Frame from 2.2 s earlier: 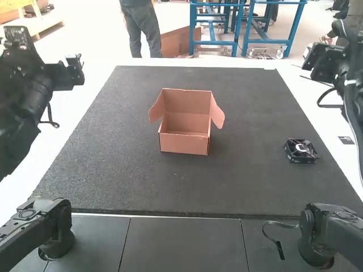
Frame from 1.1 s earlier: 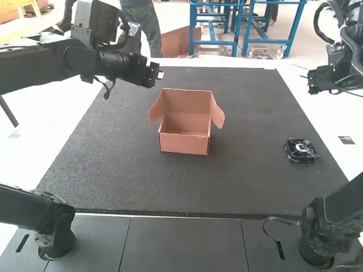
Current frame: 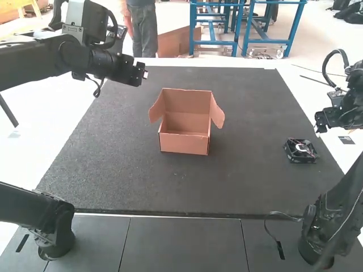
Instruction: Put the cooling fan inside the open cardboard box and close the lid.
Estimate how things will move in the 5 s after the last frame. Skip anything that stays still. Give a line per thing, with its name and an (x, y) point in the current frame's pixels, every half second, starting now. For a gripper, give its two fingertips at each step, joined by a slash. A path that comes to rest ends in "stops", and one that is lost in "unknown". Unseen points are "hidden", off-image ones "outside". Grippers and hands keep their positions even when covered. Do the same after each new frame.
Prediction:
black cooling fan: (301, 151) (301, 151) (301, 151) (303, 151) (305, 152) (306, 150) (302, 129) (284, 115) (238, 103) (205, 101) (183, 102)
robot's left gripper: (117, 69)/(145, 75) (114, 69)/(143, 75) (110, 69)/(139, 74) (109, 68)/(139, 73) (108, 68)/(137, 72) (107, 67)/(136, 72) (107, 68)/(136, 72) (108, 77)/(137, 82) (105, 73)/(135, 78) stops
robot's right gripper: (319, 134)/(347, 130) (316, 144)/(342, 140) (315, 143)/(340, 141) (312, 149)/(338, 148) (316, 154)/(331, 154) (320, 153)/(320, 153) (318, 125)/(318, 125) (305, 115)/(305, 115) (257, 104)/(257, 104) (218, 101)/(218, 101) (200, 103)/(200, 103)

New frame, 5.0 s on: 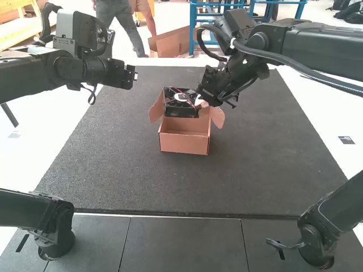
black cooling fan: (181, 102) (174, 113) (177, 120) (184, 120) (185, 124) (186, 132) stops
robot's left gripper: (105, 71)/(134, 75) (103, 67)/(133, 71) (102, 66)/(132, 70) (102, 64)/(132, 68) (102, 64)/(132, 68) (102, 64)/(132, 68) (102, 72)/(132, 75) (100, 84)/(128, 88) (106, 93)/(133, 97) (110, 98)/(135, 103) (117, 104)/(141, 110)
robot's right gripper: (198, 104)/(198, 104) (189, 116)/(189, 116) (189, 124)/(189, 124) (200, 127)/(200, 127) (195, 121)/(196, 122) (181, 105)/(196, 113) (193, 89)/(216, 88) (208, 96)/(229, 87) (218, 96)/(238, 87) (221, 99)/(241, 91) (216, 102)/(235, 95)

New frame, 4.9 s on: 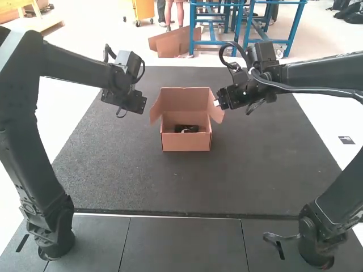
brown cardboard box with lid: (187, 118) (188, 118) (188, 117) (188, 117) (188, 116) (188, 116) (187, 116) (186, 119) (186, 123) (186, 128) (186, 130)
robot's left gripper: (113, 101)/(138, 107) (130, 100)/(154, 106) (134, 99)/(158, 104) (138, 98)/(162, 103) (140, 97)/(164, 101) (140, 99)/(164, 102) (139, 100)/(163, 104) (139, 102)/(163, 105) (137, 108)/(161, 113) (133, 118)/(157, 123) (120, 99)/(146, 103)
robot's right gripper: (216, 103)/(235, 96) (213, 102)/(232, 96) (213, 102)/(231, 96) (212, 105)/(229, 99) (216, 100)/(223, 98) (215, 99)/(217, 99) (208, 94)/(208, 94) (204, 102)/(204, 102) (205, 117)/(205, 117) (205, 129)/(210, 129) (197, 110)/(217, 108)

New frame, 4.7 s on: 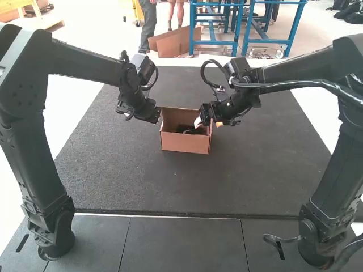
robot's left gripper: (130, 116)/(155, 121) (132, 81)/(157, 86) (155, 94)/(179, 103) (156, 123)/(178, 134) (156, 123)/(178, 134) (139, 88)/(164, 96) (148, 74)/(174, 80) (160, 118)/(182, 129) (159, 121)/(182, 131) (150, 105)/(175, 113) (134, 76)/(162, 78)
robot's right gripper: (197, 126)/(216, 124) (205, 94)/(226, 92) (220, 83)/(243, 79) (228, 86)/(251, 85) (227, 99)/(249, 99) (231, 104)/(254, 102) (232, 107)/(255, 104) (233, 106)/(257, 103) (233, 106)/(257, 103) (233, 106)/(257, 103) (242, 78)/(267, 75)

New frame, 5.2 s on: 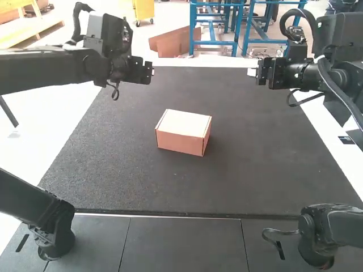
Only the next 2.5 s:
robot's left gripper: (121, 69)/(150, 71) (91, 75)/(122, 78) (75, 82)/(108, 84) (67, 103)/(102, 105) (73, 124)/(105, 124) (72, 124)/(104, 124)
robot's right gripper: (251, 73)/(277, 70) (255, 80)/(280, 78) (274, 90)/(303, 92) (273, 108)/(301, 107) (269, 123)/(298, 118) (273, 128)/(301, 127)

